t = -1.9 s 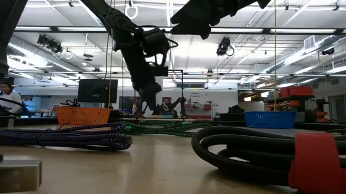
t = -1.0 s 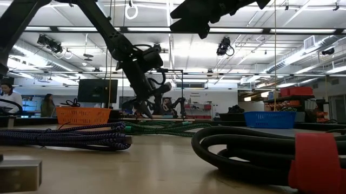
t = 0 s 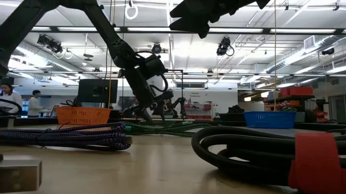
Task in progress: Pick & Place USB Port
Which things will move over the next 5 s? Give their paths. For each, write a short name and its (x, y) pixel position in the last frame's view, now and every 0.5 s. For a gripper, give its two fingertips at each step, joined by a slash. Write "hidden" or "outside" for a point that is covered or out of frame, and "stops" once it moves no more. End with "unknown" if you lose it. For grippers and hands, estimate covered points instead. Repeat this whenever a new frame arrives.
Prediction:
green braided cable: (159, 125) (159, 125) (165, 121) (171, 123) (173, 125) (173, 125) (172, 120) (171, 111) (164, 49) (148, 19) (141, 7)
robot's left gripper: (154, 127)/(163, 123) (157, 127)/(157, 126) (162, 123)/(162, 123) (167, 90)/(167, 90) (159, 110)/(166, 109) (163, 119)/(174, 117) (163, 126)/(169, 126) (169, 114)/(170, 113) (160, 50)/(161, 49) (146, 20)/(146, 20) (141, 3)/(141, 2)
robot's right gripper: (171, 16)/(170, 28) (171, 15)/(170, 28) (171, 16)/(171, 28) (172, 18)/(172, 30) (172, 18)/(171, 30) (171, 16)/(171, 28) (171, 16)/(170, 28) (172, 19)/(172, 30) (173, 20)/(172, 32) (169, 12)/(168, 24) outside/(162, 7)

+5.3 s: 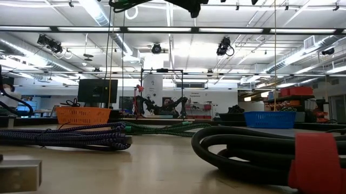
green braided cable: (138, 2) (138, 2) (165, 39) (229, 63) (252, 85) (257, 100) (258, 103) (260, 107) (274, 113) stops
robot's left gripper: (140, 0)/outside (140, 1)/outside (137, 3)/outside outside (136, 21)/(137, 17) (138, 20)/(139, 17) stops
robot's right gripper: outside outside (180, 28)/(180, 28) (234, 53)/(234, 53) (255, 75)/(255, 75) (259, 89)/(259, 88) (258, 89)/(259, 89) (261, 100)/(264, 99) (259, 100)/(264, 99) (244, 86)/(248, 88) (250, 92)/(253, 98)

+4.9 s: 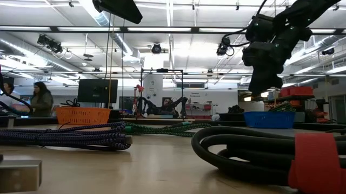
purple braided cable: hidden hidden hidden hidden hidden hidden (242, 131) (242, 131) (242, 131) (240, 127) (238, 121)
robot's right gripper: (250, 91)/(253, 96) (257, 98)/(259, 107) (250, 120)/(253, 128) (235, 128)/(238, 137) (229, 137)/(235, 145) (228, 147)/(229, 147) (241, 109)/(241, 109) (243, 107)/(244, 108) (239, 117)/(243, 120) (241, 124)/(246, 126) (248, 140)/(251, 140)

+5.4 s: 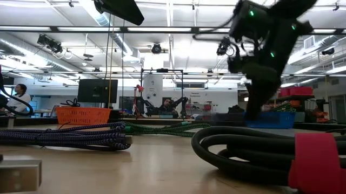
purple braided cable: (236, 117) (260, 86) (268, 86) (270, 95) (272, 107) (271, 114) stops
robot's left gripper: (140, 23)/(142, 20) (140, 23)/(142, 20) (140, 23)/(141, 20) (140, 23)/(141, 20) (140, 23)/(141, 20) (140, 24)/(142, 21) (140, 24)/(142, 21) (140, 24)/(142, 21) (140, 24)/(142, 21) (149, 89)/(147, 91) (147, 107)/(143, 110)
robot's right gripper: (247, 118)/(247, 118) (270, 84)/(270, 84) (273, 85)/(273, 85) (276, 92)/(276, 92) (284, 104)/(284, 104) (276, 107)/(276, 106) (272, 105)/(274, 99) (261, 88)/(264, 89) (245, 58)/(244, 66) (232, 31)/(228, 42) (232, 31)/(228, 42)

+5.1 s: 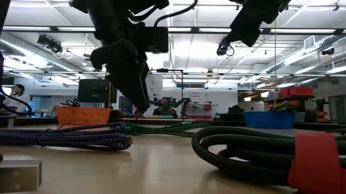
green braided cable: (164, 129) (164, 129) (170, 102) hidden hidden hidden hidden hidden hidden hidden (292, 85)
robot's left gripper: (146, 108)/(142, 112) (143, 131)/(140, 136) (154, 126)/(154, 127) (172, 14)/(172, 13) outside outside outside outside outside outside outside
robot's right gripper: (231, 30)/(227, 41) (231, 30)/(227, 41) (229, 34)/(226, 44) (223, 27)/(220, 37) outside outside outside outside (218, 6)/(218, 6) (253, 52)/(253, 52) (278, 80)/(279, 80)

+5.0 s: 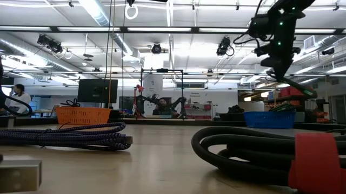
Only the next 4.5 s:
green braided cable: (292, 85) (289, 100) (285, 107) (282, 110) stops
robot's left gripper: outside (167, 1)/outside (167, 3)/outside (165, 6)/(166, 3) (164, 8)/(165, 4) (127, 37)/(125, 33) (99, 73)/(91, 72) (49, 114)/(33, 113) (51, 128)/(27, 131) (55, 141)/(48, 143)
robot's right gripper: (278, 80)/(279, 80) (271, 95)/(271, 95) (263, 101)/(263, 101) (258, 103)/(260, 101) (251, 95)/(254, 94) (207, 58)/(208, 63) outside/(182, 8) outside/(184, 6) (185, 1)/(184, 8) (185, 2)/(184, 9)

